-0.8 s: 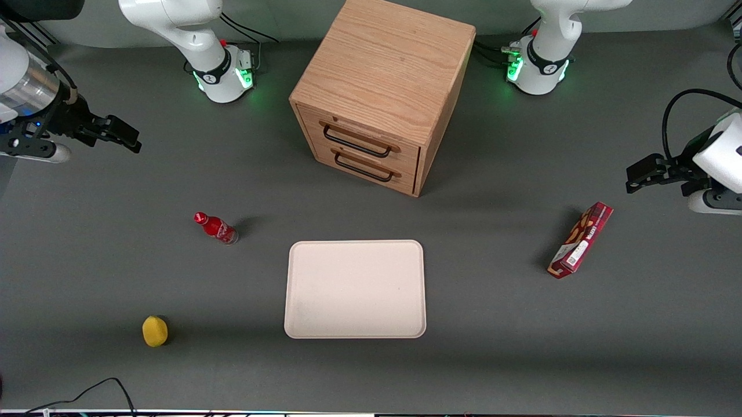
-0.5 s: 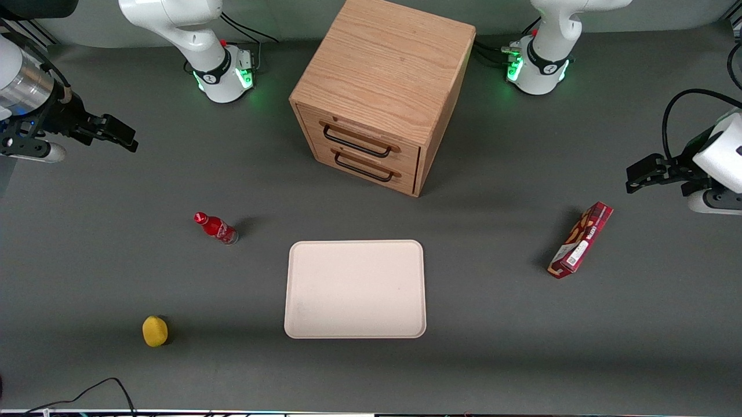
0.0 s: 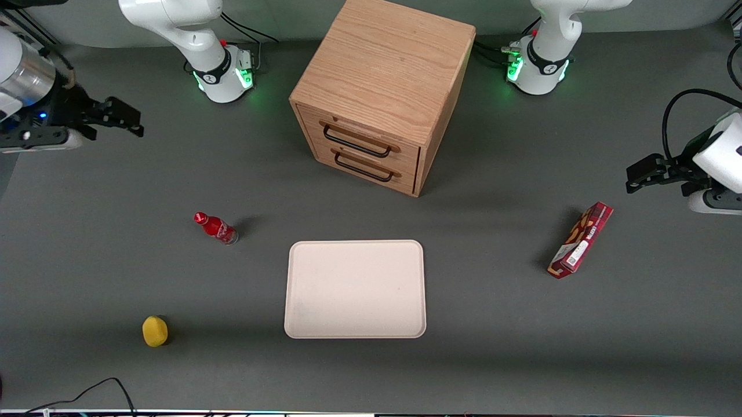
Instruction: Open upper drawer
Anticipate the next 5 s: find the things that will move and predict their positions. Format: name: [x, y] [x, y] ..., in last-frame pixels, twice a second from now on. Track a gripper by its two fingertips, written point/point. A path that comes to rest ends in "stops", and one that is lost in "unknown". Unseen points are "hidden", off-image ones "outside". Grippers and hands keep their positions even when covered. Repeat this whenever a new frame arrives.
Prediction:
upper wooden drawer with black handle: [377, 97] [377, 97] [377, 97] [377, 97] [377, 97] [372, 109] [360, 134] [348, 159] [337, 183] stops
left gripper: [141, 133]/[139, 117] [237, 120]/[223, 107] [317, 118]/[299, 109] [362, 130]/[347, 123] [363, 135]/[351, 128] [355, 152]/[345, 146] [335, 177]/[326, 170] [307, 192]/[299, 179] [279, 207]/[272, 189] [227, 193]/[222, 176] [171, 174]/[168, 161]

